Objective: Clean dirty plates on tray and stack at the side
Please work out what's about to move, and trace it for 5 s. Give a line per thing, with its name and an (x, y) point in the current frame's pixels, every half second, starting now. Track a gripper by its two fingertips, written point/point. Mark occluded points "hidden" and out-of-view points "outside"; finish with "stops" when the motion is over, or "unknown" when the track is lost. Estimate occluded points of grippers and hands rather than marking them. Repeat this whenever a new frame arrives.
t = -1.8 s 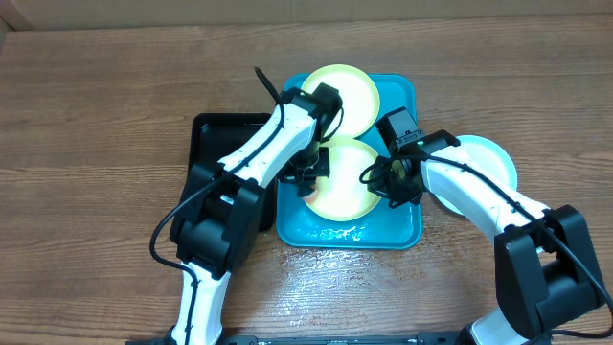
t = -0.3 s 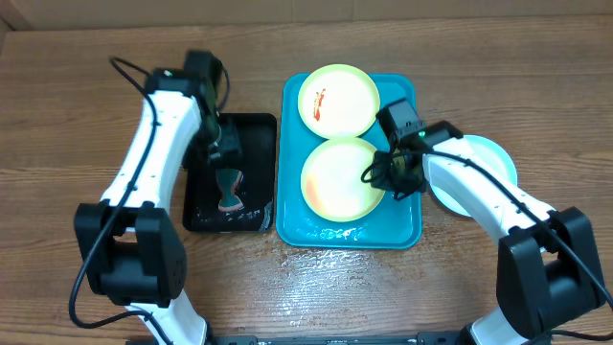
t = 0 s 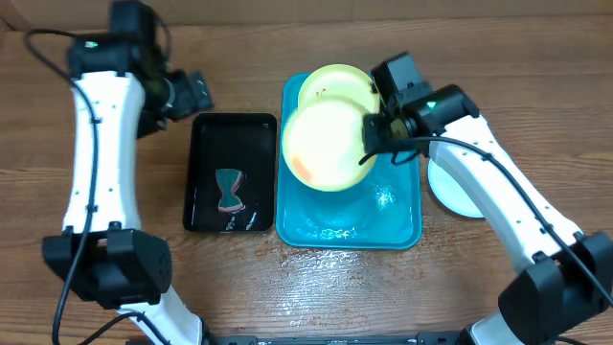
yellow plate: (329, 144) (251, 136) (249, 132) (247, 139) (246, 141) (247, 141) (273, 124) (438, 97) (462, 153) (473, 175) (473, 175)
robot's left gripper: (159, 126)/(205, 104) (142, 117)/(187, 91) stops
robot's right gripper: (375, 137)/(375, 137) (300, 123)/(300, 122) (293, 129)/(293, 129) (284, 135)/(284, 135) (282, 137)/(282, 137) (282, 137)/(282, 137) (323, 112)/(323, 112) (483, 119)/(483, 119) (506, 199)/(508, 201) (474, 138)/(493, 149) (373, 96)/(402, 95)

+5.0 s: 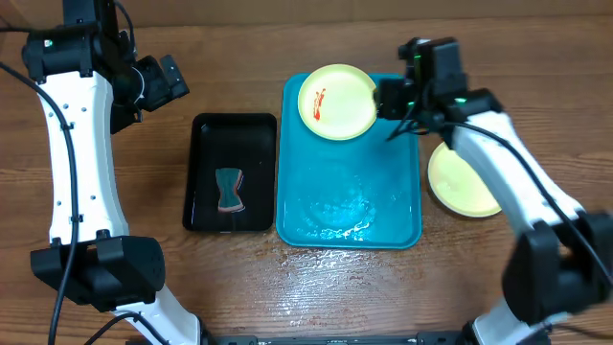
yellow plate: (338, 102) (338, 102) (355, 119) (365, 154) (349, 186) (346, 193) stops
green and orange sponge: (230, 190) (230, 190) (230, 190) (230, 190) (230, 190) (230, 190) (230, 191) (230, 192) (231, 192) (231, 191) (230, 137)
robot's left gripper: (137, 118)/(183, 92) (137, 118)/(183, 92) (137, 118)/(183, 92) (137, 118)/(183, 92) (153, 125)/(197, 99) (180, 145)/(220, 134) (217, 197)/(239, 188) (226, 192)/(228, 191) (228, 190)/(231, 190) (228, 182)/(229, 182) (228, 129)/(228, 128)
robot's right gripper: (373, 96)/(402, 95) (367, 114)/(384, 113) (393, 118)/(393, 118) (408, 163)/(408, 163) (381, 180)/(395, 182) (392, 170)/(410, 171) (392, 176)/(411, 178) (396, 174)/(420, 178) (392, 173)/(420, 176) (394, 182)/(408, 183) (381, 188)/(393, 188)

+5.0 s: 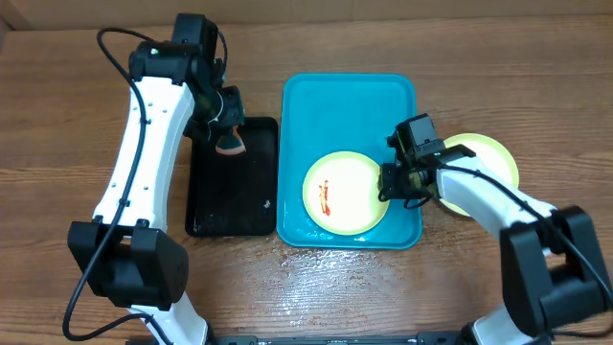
yellow plate: (346, 193) (345, 188) (345, 186) (346, 186) (350, 185) (350, 185) (348, 180) stops
green and orange sponge: (230, 137) (239, 131) (318, 144) (320, 177) (349, 176) (324, 187) (324, 175) (352, 190) (337, 192) (326, 173) (349, 177)
robot's left gripper: (228, 129)/(228, 128) (242, 122)/(243, 122) (318, 139)/(318, 139) (319, 172)/(320, 172) (353, 175)/(353, 175) (315, 185)/(315, 185) (325, 169)/(325, 169) (357, 192)/(357, 192) (328, 184)/(328, 184) (310, 163)/(310, 163) (349, 168)/(349, 168)

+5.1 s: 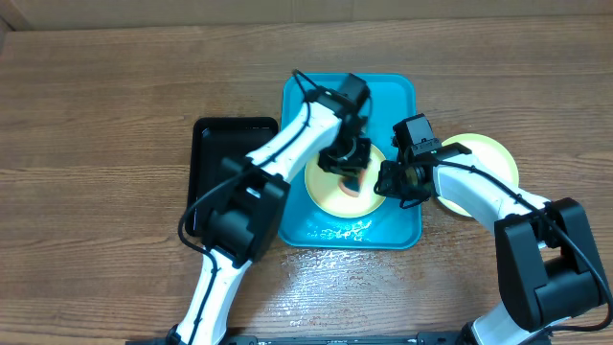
green and orange sponge: (353, 178) (335, 175) (322, 168) (331, 167) (333, 181) (306, 168) (228, 144) (241, 185) (238, 156) (250, 146) (326, 161)
robot's left gripper: (360, 175)/(360, 175) (333, 187)/(333, 187) (308, 162)/(308, 162) (344, 161)/(344, 161) (327, 181)/(328, 181) (300, 159)/(300, 159) (223, 137)/(224, 137) (236, 180)/(236, 180) (234, 151)/(234, 151) (250, 138)/(250, 138) (348, 156)/(348, 156)

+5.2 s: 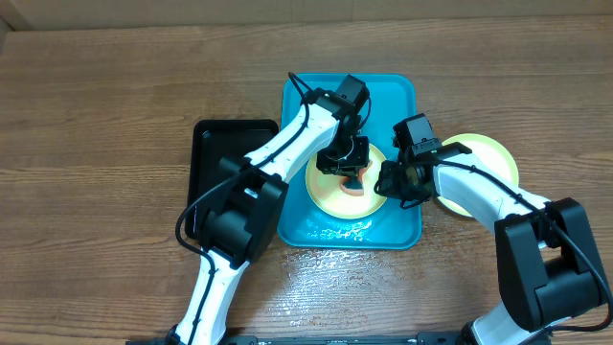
yellow plate: (347, 178) (347, 178) (347, 178) (347, 178) (347, 177) (347, 177) (348, 180) (322, 176) (290, 169) (263, 163) (261, 157)
green and orange sponge: (354, 178) (322, 172) (337, 185) (352, 198) (320, 180) (246, 152) (231, 186) (231, 195) stops
robot's left gripper: (354, 173)/(354, 173) (313, 166)/(314, 166) (333, 170)/(333, 170) (351, 193)/(351, 193) (308, 177)/(309, 177) (238, 136)/(238, 136) (222, 188)/(230, 186) (196, 147)/(235, 136) (130, 103)/(181, 78) (126, 99)/(179, 74) (126, 99)/(179, 74)
robot's right gripper: (388, 190)/(389, 190) (388, 190)/(389, 190) (388, 190)/(389, 190) (388, 190)/(389, 190) (389, 190)/(389, 190) (389, 190)/(389, 190) (389, 191)/(389, 191) (394, 174)/(394, 174) (324, 133)/(324, 133) (306, 140)/(306, 139) (295, 142)/(295, 142)

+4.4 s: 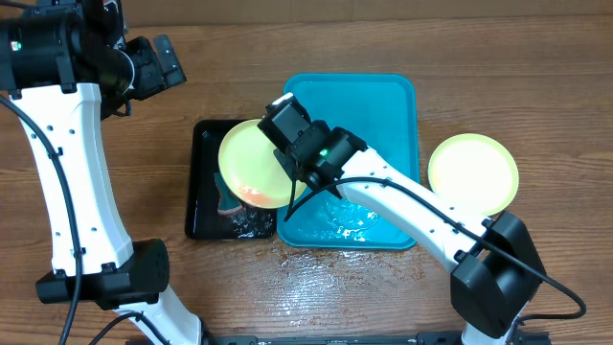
yellow plate: (263, 164) (261, 158) (259, 153) (258, 149) (258, 149) (258, 149) (262, 142) (404, 92) (466, 151) (473, 172) (473, 173)
robot's right gripper: (304, 142)/(304, 142) (297, 141)/(297, 141) (290, 145)/(290, 145) (292, 143)/(292, 143) (292, 143)/(292, 143) (292, 143)/(292, 143) (299, 138)/(299, 138) (455, 92)/(455, 92) (512, 190)/(512, 190) (503, 177)/(520, 193) (441, 139)/(460, 145)

